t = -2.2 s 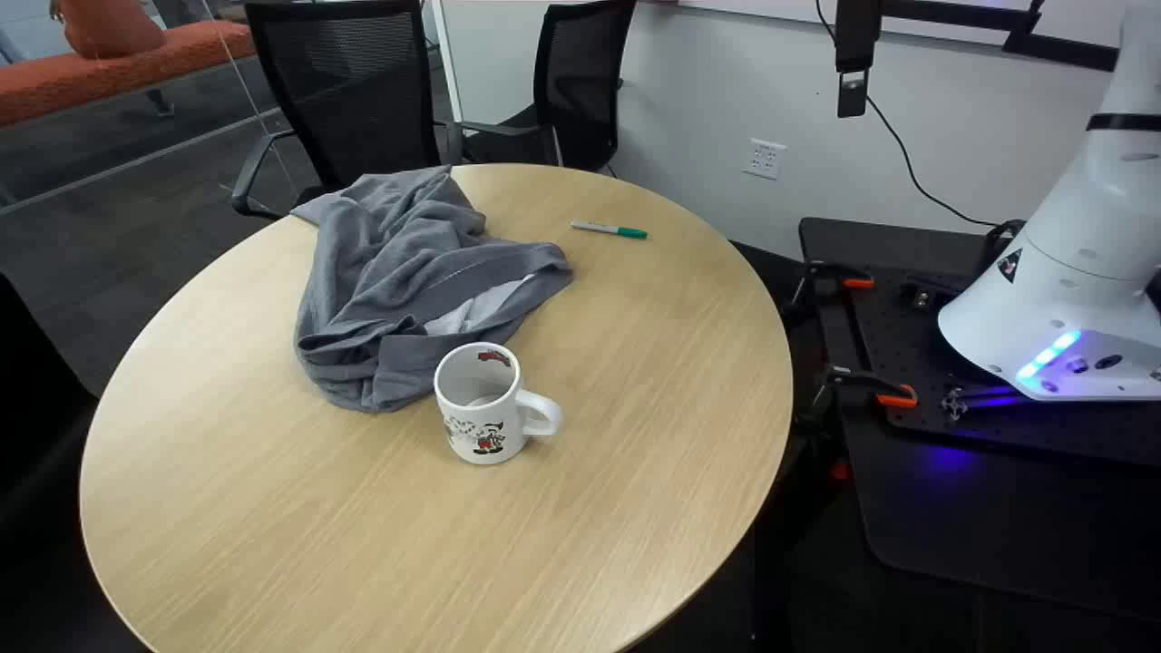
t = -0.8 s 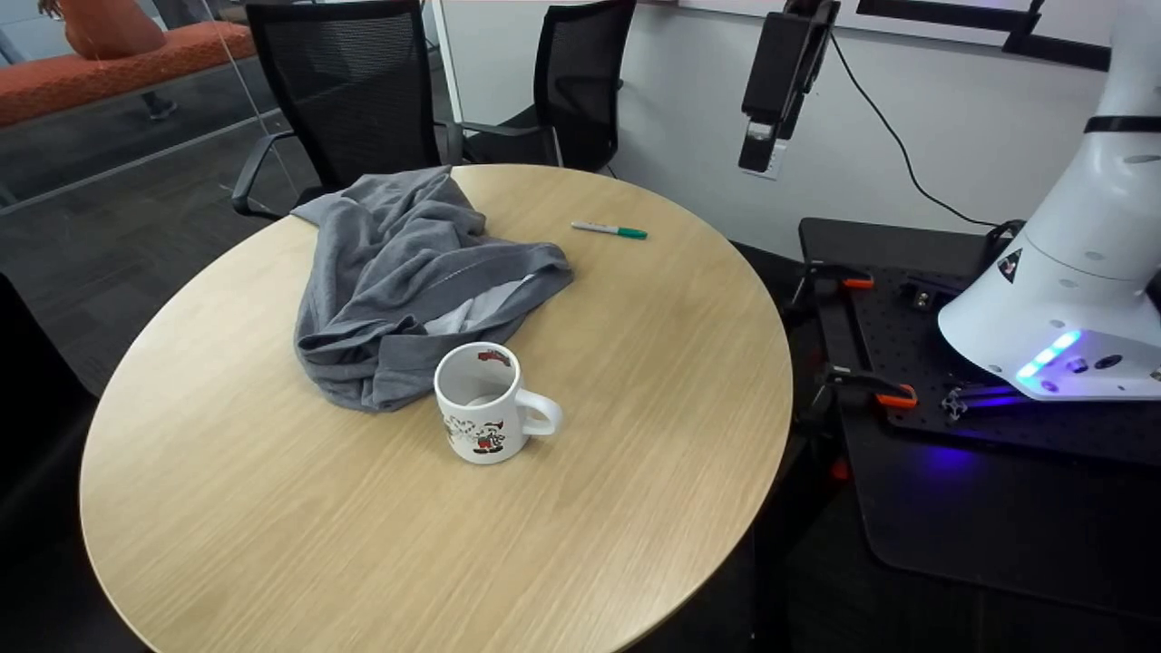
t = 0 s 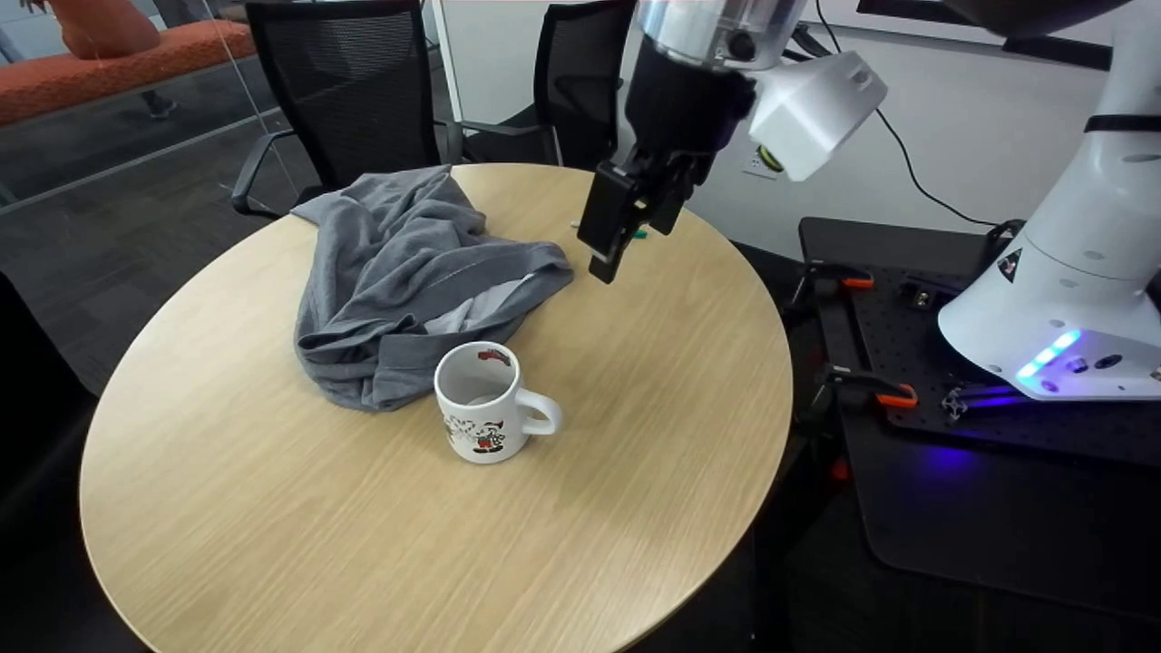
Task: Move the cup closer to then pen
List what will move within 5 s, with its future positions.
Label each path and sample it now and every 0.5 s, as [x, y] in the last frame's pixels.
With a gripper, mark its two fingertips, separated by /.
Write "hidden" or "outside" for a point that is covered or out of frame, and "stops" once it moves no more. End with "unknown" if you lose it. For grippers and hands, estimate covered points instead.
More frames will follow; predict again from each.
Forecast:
white cartoon mug: [488, 403] [488, 403] [488, 403] [488, 403] [488, 403] [488, 403] [488, 403] [488, 403] [488, 401] [492, 398] [506, 382]
gripper: [656, 229]/[604, 273] [591, 255]/[535, 301] [567, 295]/[512, 344] [565, 307]/[511, 356] [558, 315]/[506, 363] [525, 324]/[474, 368] [523, 330]/[473, 375] [518, 347]/[493, 371] [509, 361]/[505, 365] [514, 359]/[510, 364] [526, 345]/[522, 349]

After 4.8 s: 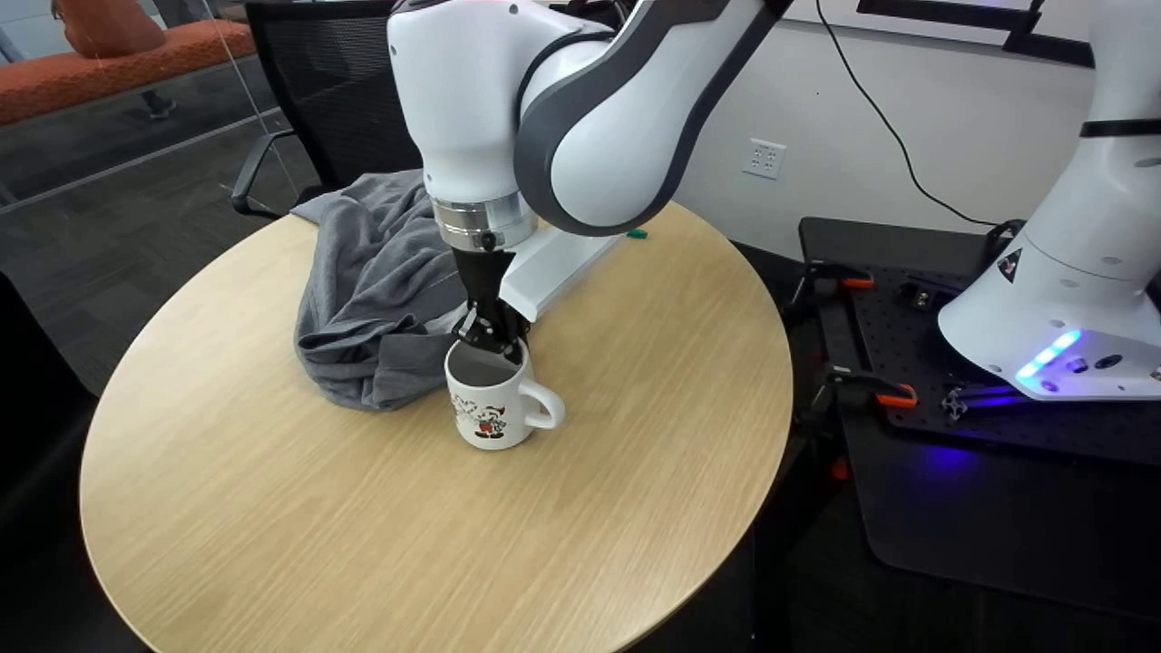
white cartoon mug: [497, 392] [521, 366] [559, 334] [587, 308] [606, 288] [612, 279] stops
gripper: [519, 353]/[514, 357] [545, 331]/[540, 334] [585, 306]/[580, 309] [620, 284]/[615, 286] [640, 267]/[634, 268] [645, 261]/[640, 262] [653, 257]/[637, 260] [664, 242]/[624, 248] [680, 216]/[617, 224] [680, 192]/[616, 202] [697, 166]/[634, 181]

